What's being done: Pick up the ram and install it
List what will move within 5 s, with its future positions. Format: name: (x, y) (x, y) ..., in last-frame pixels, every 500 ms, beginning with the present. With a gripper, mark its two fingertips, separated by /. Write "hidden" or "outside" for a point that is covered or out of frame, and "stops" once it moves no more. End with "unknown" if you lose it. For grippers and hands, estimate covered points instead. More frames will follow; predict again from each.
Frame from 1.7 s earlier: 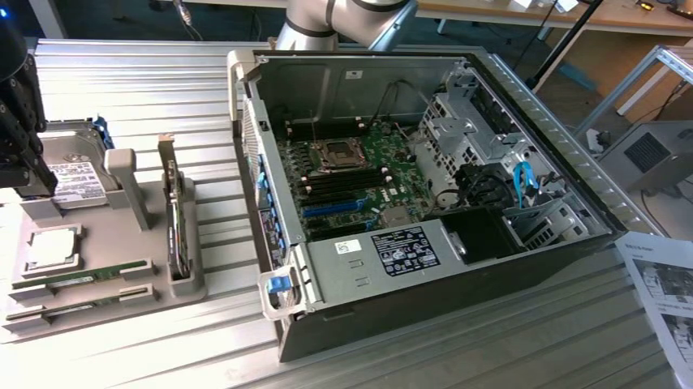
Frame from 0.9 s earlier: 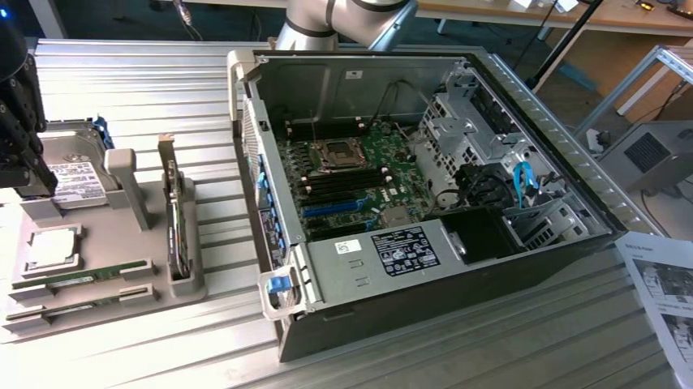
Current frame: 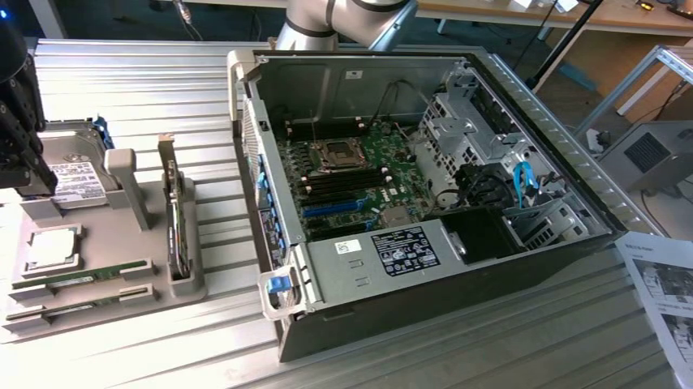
gripper: (49, 193)/(49, 194) (49, 199)/(48, 200) (49, 205)/(48, 206) (48, 215)/(48, 215) (48, 215)/(48, 216) (49, 211)/(48, 219) (50, 208)/(47, 223) (54, 213)/(51, 228) (60, 222)/(58, 236) (64, 228)/(62, 242) (67, 234)/(65, 247)

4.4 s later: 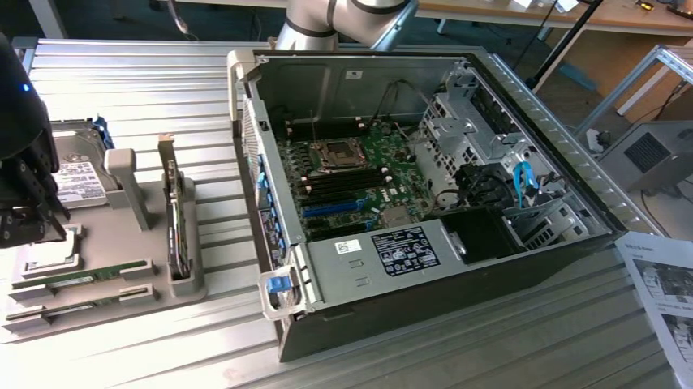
gripper: (63, 227)/(61, 241) (67, 233)/(65, 246) (70, 238)/(68, 252) (73, 243)/(71, 257) (76, 247)/(74, 261) (78, 250)/(76, 264) (80, 253)/(78, 267) (82, 257)/(80, 270) (84, 260)/(82, 273) (86, 263)/(84, 276) (88, 266)/(86, 279)

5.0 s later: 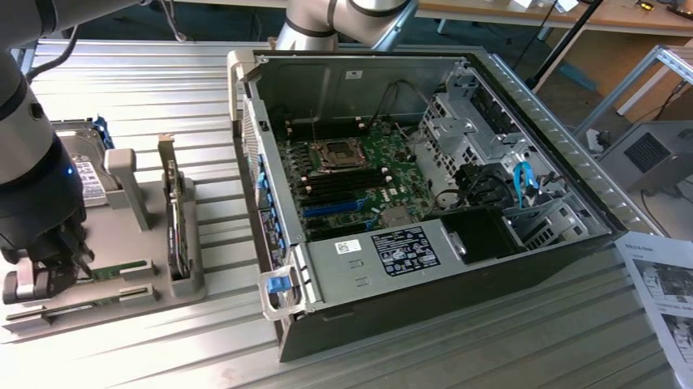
gripper: (88, 266)/(86, 279) (90, 270)/(88, 282) (92, 273)/(90, 285) (94, 275)/(92, 288) (95, 278)/(94, 291) (97, 281)/(96, 294) (99, 284)/(97, 296) (101, 287)/(99, 299) stops

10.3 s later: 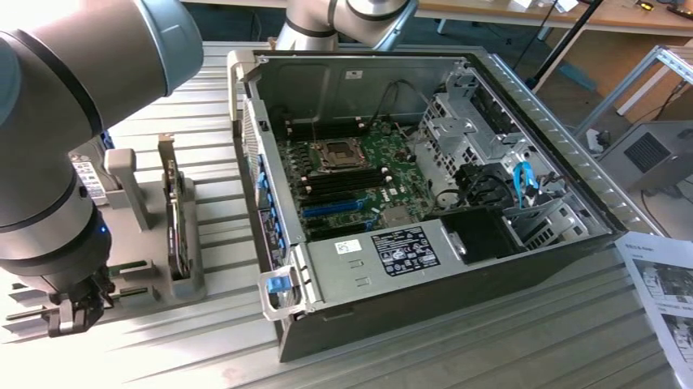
gripper: (109, 297)/(108, 309) (109, 297)/(108, 309) (109, 297)/(108, 309) (109, 302)/(109, 304) (109, 302)/(109, 304) (109, 302)/(109, 304) (108, 301)/(108, 303) (108, 300)/(107, 302) (106, 298)/(106, 300) (105, 296)/(105, 298) (103, 293)/(103, 295)

